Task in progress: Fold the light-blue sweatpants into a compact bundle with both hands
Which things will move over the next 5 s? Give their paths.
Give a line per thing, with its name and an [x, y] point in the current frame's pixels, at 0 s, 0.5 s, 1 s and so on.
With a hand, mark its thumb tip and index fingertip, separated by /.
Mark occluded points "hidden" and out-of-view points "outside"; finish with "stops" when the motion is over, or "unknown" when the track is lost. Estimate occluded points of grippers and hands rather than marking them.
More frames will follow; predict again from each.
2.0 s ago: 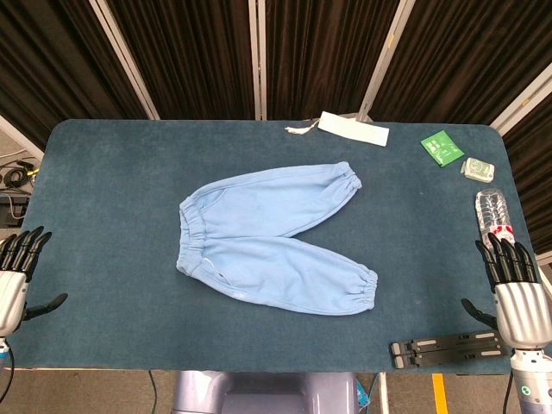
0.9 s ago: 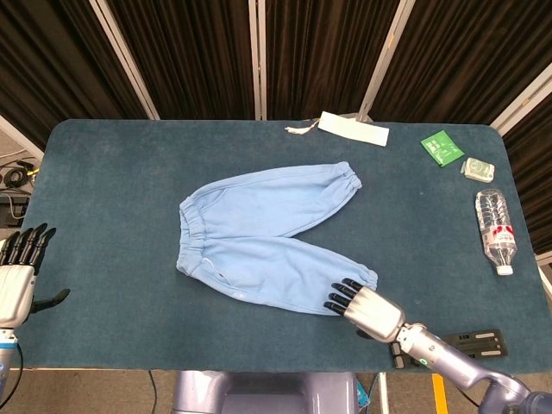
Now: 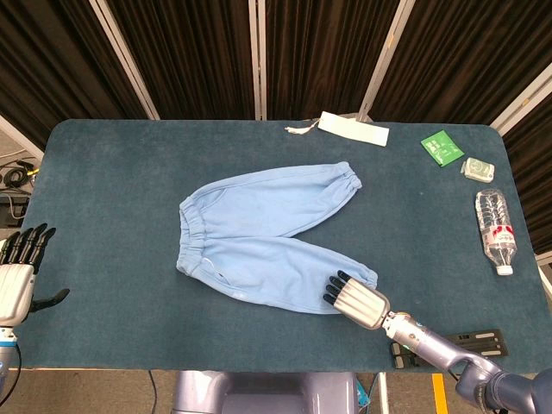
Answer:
light-blue sweatpants: [269, 238] [269, 237] [268, 236] [268, 236] [268, 237] [264, 241] [250, 264] [241, 279] [237, 273] [242, 262] [239, 254]
left robot hand: [70, 290]/[56, 229] [99, 292]/[103, 233] [155, 285]/[172, 258] [183, 277]/[199, 259] [189, 274]/[198, 265] [177, 281]/[184, 275] [153, 310]/[160, 302] [147, 331]/[156, 325] [144, 324]/[152, 313] [151, 291]/[158, 279] [151, 277]/[156, 262]
right robot hand: [343, 309]/[324, 297] [341, 302]/[327, 291] [342, 301]/[329, 287] [342, 301]/[329, 288] [344, 303]/[331, 291] [346, 313]/[335, 300] [341, 343]/[330, 330] [338, 357]/[325, 346] [330, 331]/[320, 320] [311, 277]/[301, 266] [298, 229]/[287, 216]

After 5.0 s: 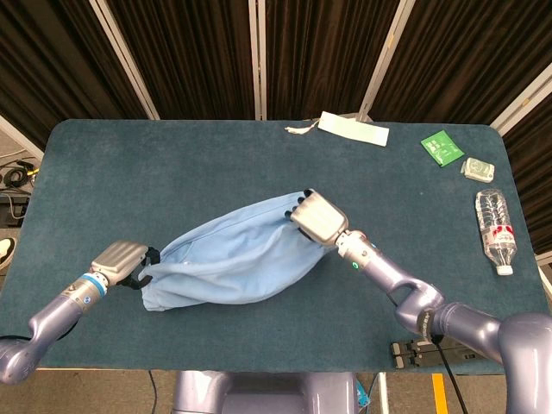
left robot hand: [151, 277]/[156, 262] [155, 270]/[160, 254] [154, 267]/[158, 251] [148, 267]/[156, 240] [139, 274]/[156, 218] [131, 286]/[162, 236] [133, 293]/[171, 257] [140, 295]/[179, 265] [151, 291]/[189, 260] [159, 285]/[193, 260] [163, 281]/[191, 261]
right robot hand: [298, 229]/[287, 216] [294, 213]/[283, 198] [285, 201]/[273, 186] [291, 204]/[264, 156] [318, 209]/[294, 158] [379, 233]/[362, 178] [424, 270]/[421, 212] [440, 299]/[443, 241] stops

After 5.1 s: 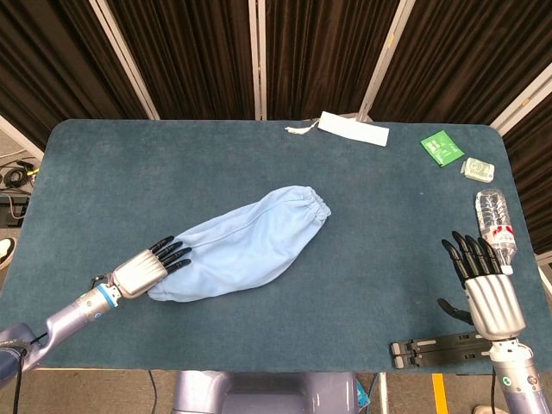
light-blue sweatpants: [238, 245] [236, 245] [216, 252] [184, 277] [171, 291] [197, 273] [206, 266] [208, 260] [207, 254] [208, 254] [215, 255]
left robot hand: [164, 280]/[191, 261] [169, 275]/[183, 267] [145, 283]/[160, 275] [110, 313]/[127, 304] [103, 322]/[120, 313] [153, 268]/[169, 258] [195, 239]/[210, 227] [204, 231]/[233, 190] [204, 231]/[227, 185] [189, 252]/[211, 213] [222, 254]/[243, 217]
right robot hand: [438, 299]/[442, 240] [437, 298]/[442, 240] [436, 299]/[441, 240] [435, 300]/[439, 241] [437, 300]/[441, 241] [443, 297]/[449, 237] [446, 294]/[454, 234] [448, 292]/[455, 233] [447, 293]/[455, 233] [446, 294]/[454, 234] [449, 292]/[458, 231]

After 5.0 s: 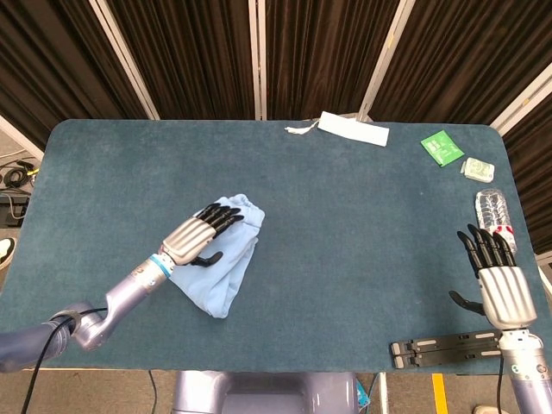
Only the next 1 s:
left robot hand: [222, 254]/[243, 217] [226, 253]/[249, 221] [208, 238]/[228, 197]

